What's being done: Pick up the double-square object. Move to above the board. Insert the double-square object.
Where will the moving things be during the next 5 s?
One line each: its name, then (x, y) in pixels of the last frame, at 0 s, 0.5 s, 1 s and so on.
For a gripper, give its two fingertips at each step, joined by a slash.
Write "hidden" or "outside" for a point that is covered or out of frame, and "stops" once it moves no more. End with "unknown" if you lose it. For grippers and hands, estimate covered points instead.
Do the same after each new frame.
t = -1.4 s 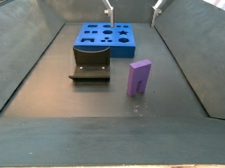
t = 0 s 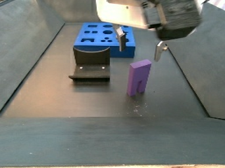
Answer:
purple double-square block: (139, 78) (139, 78) (139, 78) (138, 75) (137, 75) (136, 72) (130, 55) (124, 30) (122, 8) (123, 1) hidden
gripper: (124, 50)/(154, 59) (126, 54)/(148, 68) (127, 62)/(144, 79) (131, 68)/(138, 76) (131, 68)/(138, 76) (131, 68)/(138, 76) (122, 45)/(129, 51) (117, 21)/(124, 25) outside outside outside

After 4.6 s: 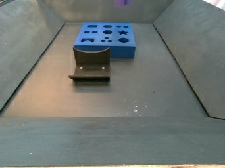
purple double-square block: (123, 0) hidden hidden hidden hidden hidden hidden (104, 1) (99, 3) (95, 13) (90, 19)
gripper: outside outside outside outside outside outside outside outside outside (91, 7)/(92, 10) (88, 12)/(87, 16)

